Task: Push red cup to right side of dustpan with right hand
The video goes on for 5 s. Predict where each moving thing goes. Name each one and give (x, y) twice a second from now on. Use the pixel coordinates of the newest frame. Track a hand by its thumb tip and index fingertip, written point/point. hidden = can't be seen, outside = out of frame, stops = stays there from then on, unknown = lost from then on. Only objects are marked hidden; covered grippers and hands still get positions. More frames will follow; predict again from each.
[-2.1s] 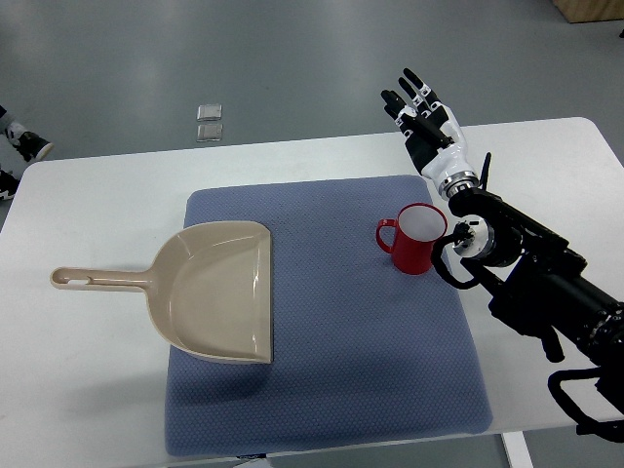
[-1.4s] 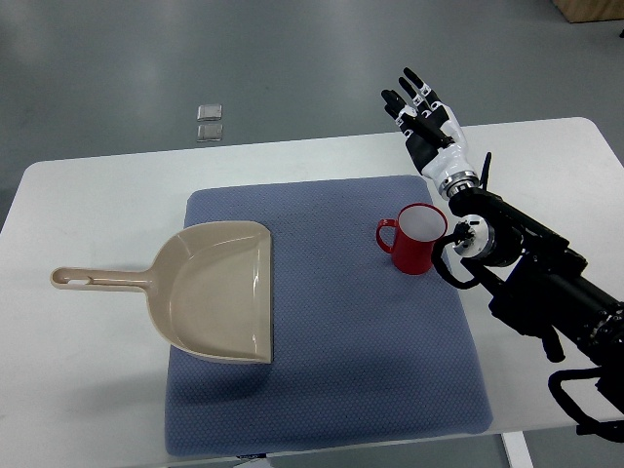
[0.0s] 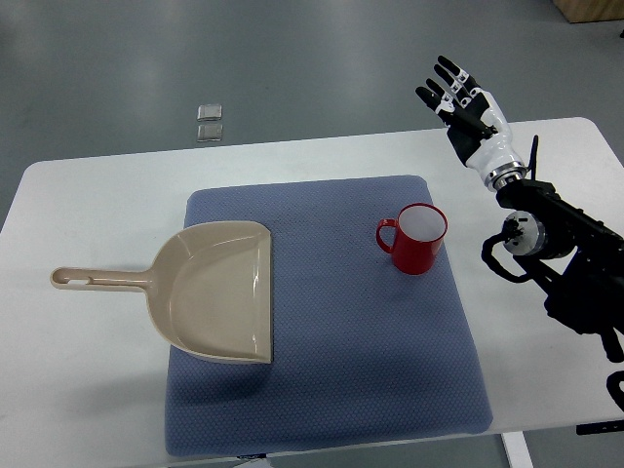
right robot hand: (418, 90)/(440, 58) (453, 163)/(467, 114) (446, 205)/(456, 156) (427, 221)/(433, 165) (413, 238)/(413, 177) (410, 245)/(409, 182) (404, 249)/(404, 186) (391, 252)/(393, 191) (385, 254)/(389, 194) (380, 251)/(388, 194) (384, 240)/(395, 185)

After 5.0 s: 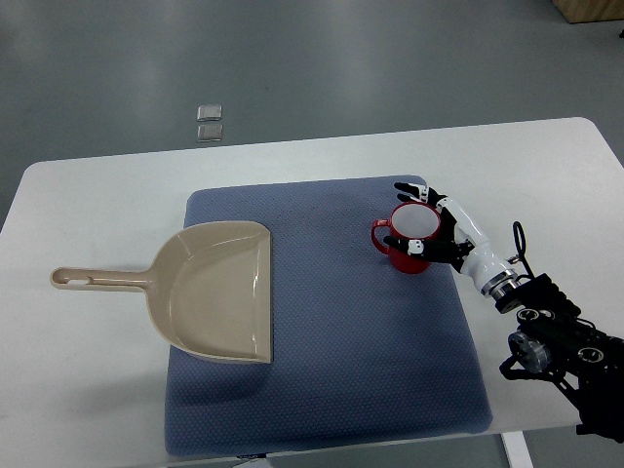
red cup: (411, 238) (399, 241) (398, 241) (382, 244) (365, 247) (354, 249) (348, 252) (342, 255) (329, 261) (316, 268) (306, 278)
right robot hand: (384, 240)/(395, 185) (372, 244)/(384, 190) (371, 247)/(383, 196) (356, 250)/(367, 199) (340, 252)/(351, 202) (328, 256)/(340, 205) (324, 258)/(334, 207) (319, 263)/(328, 212) (312, 268)/(318, 215) (303, 274)/(306, 221) (294, 286)/(293, 231)

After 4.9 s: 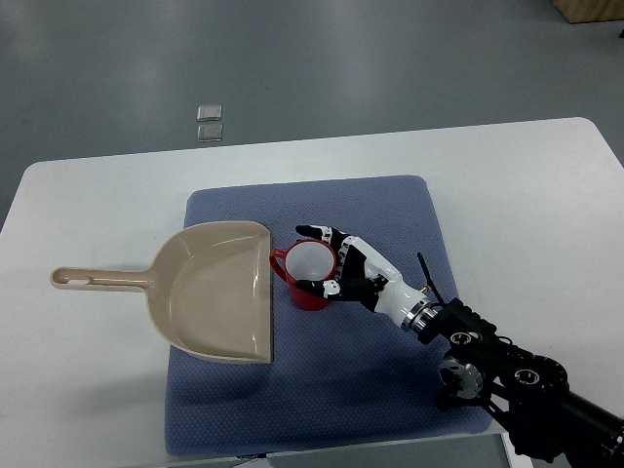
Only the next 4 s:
red cup: (309, 275) (294, 288) (289, 295) stops
right robot hand: (296, 284)/(296, 229) (285, 297)/(282, 240) (280, 307)/(275, 249) (277, 309)/(271, 250) (278, 301)/(273, 242) (285, 274)/(282, 217) (310, 215)/(313, 165) (363, 162)/(373, 130) (415, 109)/(432, 95)

